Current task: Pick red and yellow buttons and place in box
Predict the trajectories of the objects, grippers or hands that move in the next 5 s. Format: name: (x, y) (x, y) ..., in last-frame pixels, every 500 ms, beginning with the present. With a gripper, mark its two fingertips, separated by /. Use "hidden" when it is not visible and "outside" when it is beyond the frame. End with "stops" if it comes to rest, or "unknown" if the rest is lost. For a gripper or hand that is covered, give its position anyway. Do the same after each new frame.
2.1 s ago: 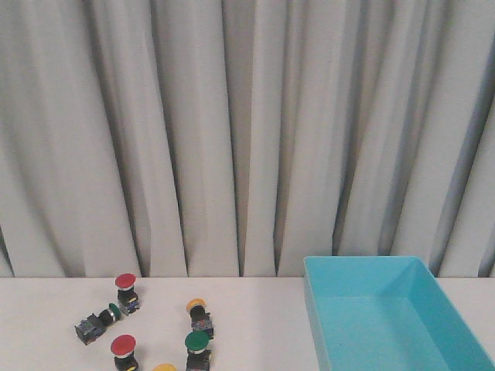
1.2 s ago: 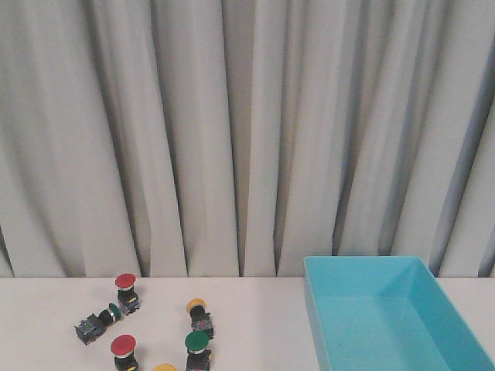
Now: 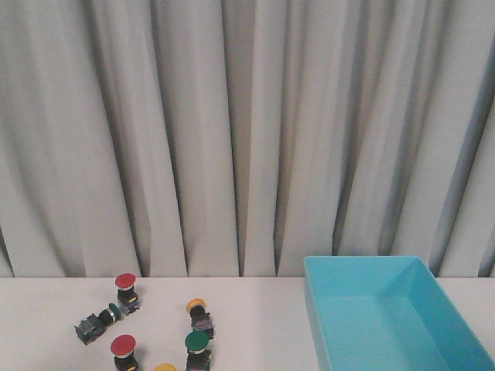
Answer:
robot's left gripper: outside outside outside/(1, 251) (54, 267)/(90, 274) (97, 293)/(127, 308) (101, 332)/(131, 344) (106, 341)/(135, 352) (112, 329)/(141, 340) (114, 334)/(138, 344) (115, 347)/(139, 356) (119, 349)/(135, 355)
robot's right gripper: outside (493, 253)/outside (483, 257)/outside stops

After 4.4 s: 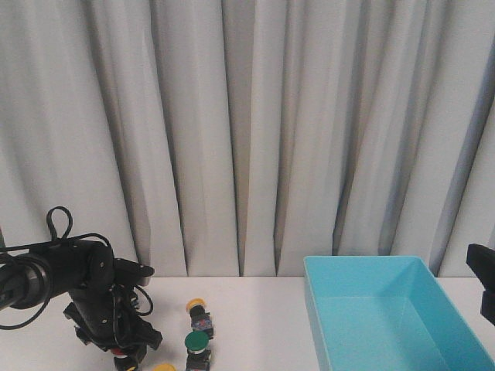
red push button: (125, 354) (123, 354) (122, 355) (121, 339) (142, 271) (195, 210) (217, 189) (250, 189) (271, 195) (290, 197) (309, 186)
robot's left gripper: (115, 348)/(139, 357) (118, 348)/(136, 355) (118, 349)/(135, 355) (116, 322)/(133, 328) (129, 254)/(147, 258) (177, 193)/(193, 192) (200, 164)/(214, 161) (241, 180)/(251, 174) (264, 193)/(273, 188) (275, 184)/(285, 183) (291, 167)/(303, 167)
robot's right gripper: (483, 257)/outside (483, 257)/outside (483, 257)/outside (480, 256)/outside (453, 246)/(490, 271) (377, 199)/(401, 230) (318, 200)/(332, 229) (307, 170)/(319, 197) (310, 168)/(321, 198) (320, 165)/(327, 200) (319, 164)/(325, 201)

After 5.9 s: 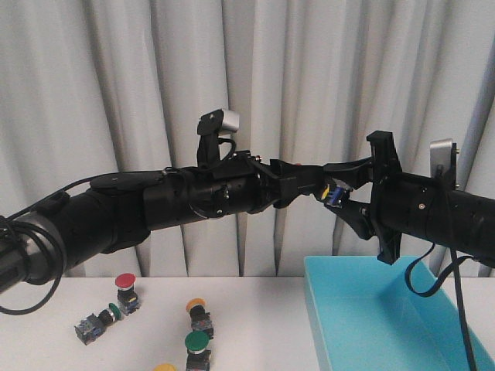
red push button: (322, 187) (323, 186) (324, 186) (322, 188) (327, 187) (355, 183) (376, 182) (374, 203) (380, 252) (364, 330) (368, 357)
robot's left gripper: (312, 172)/(326, 173) (314, 169)/(328, 169) (313, 169)/(328, 168) (316, 172)/(339, 172) (319, 174)/(342, 175) (310, 167)/(332, 169) (291, 132)/(315, 146) (174, 89)/(193, 104) (121, 172)/(121, 172) (90, 172)/(90, 172) (89, 172)/(89, 172)
robot's right gripper: (323, 173)/(326, 198) (325, 172)/(327, 197) (326, 172)/(328, 197) (325, 172)/(327, 197) (328, 172)/(331, 197) (359, 168)/(362, 192) (381, 165)/(387, 185) (376, 178)/(389, 189) (381, 233)/(399, 234) (358, 311)/(377, 308) (360, 336)/(378, 334)

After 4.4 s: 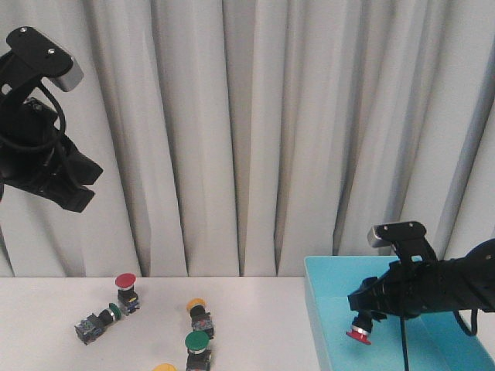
red push button: (363, 324) (370, 357) (361, 352) (362, 354) stops
robot's left gripper: (92, 173)/(92, 173) (89, 172)/(89, 172) (89, 172)/(89, 172) (89, 172)/(89, 172) (97, 152)/(97, 152) (54, 144)/(54, 144) (49, 142)/(54, 144) (58, 166)/(87, 179) (80, 206)/(113, 221) (105, 247)/(135, 261) (125, 308)/(152, 319)
robot's right gripper: (355, 302)/(374, 298) (360, 339)/(379, 337) (356, 321)/(378, 318) (362, 264)/(386, 260) (418, 132)/(437, 130) (443, 93)/(443, 93) outside outside outside (490, 161)/outside (472, 178)/outside

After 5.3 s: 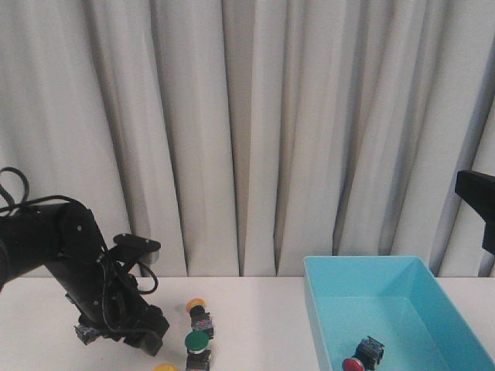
robot's left gripper: (127, 337)/(153, 348) (147, 354)/(170, 369) (147, 358)/outside (152, 359)/outside (150, 359)/outside (150, 361)/outside (149, 369)/outside outside outside outside (155, 369)/outside
robot's right gripper: (468, 182)/outside (467, 182)/outside (466, 183)/outside (466, 184)/outside (465, 184)/outside (464, 185)/outside (464, 185)/outside (464, 185)/outside (465, 185)/outside (465, 185)/outside (480, 160)/outside

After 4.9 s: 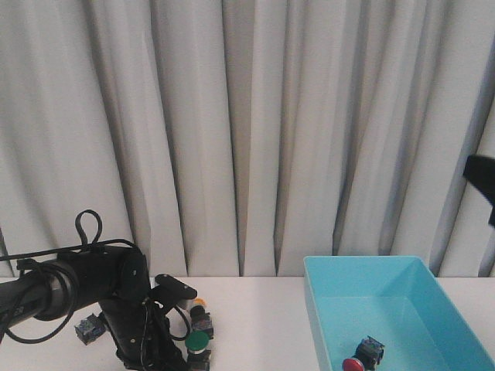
yellow push button: hidden (179, 328) (228, 258) (249, 231) (259, 237) (270, 245) stops
robot's left gripper: outside (166, 315)/(181, 325) (209, 243)/(226, 247) (226, 212)/(243, 213) (242, 227)/(259, 228) (257, 236)/(274, 238) (262, 234)/(279, 236) (262, 238)/(279, 239) stops
robot's right gripper: (477, 166)/outside (401, 207)/(437, 187) (346, 255)/(371, 227) (284, 296)/(302, 263) (279, 280)/(300, 250) (276, 269)/(297, 240) (276, 269)/(297, 240) (276, 269)/(298, 241) (279, 265)/(295, 245) stops

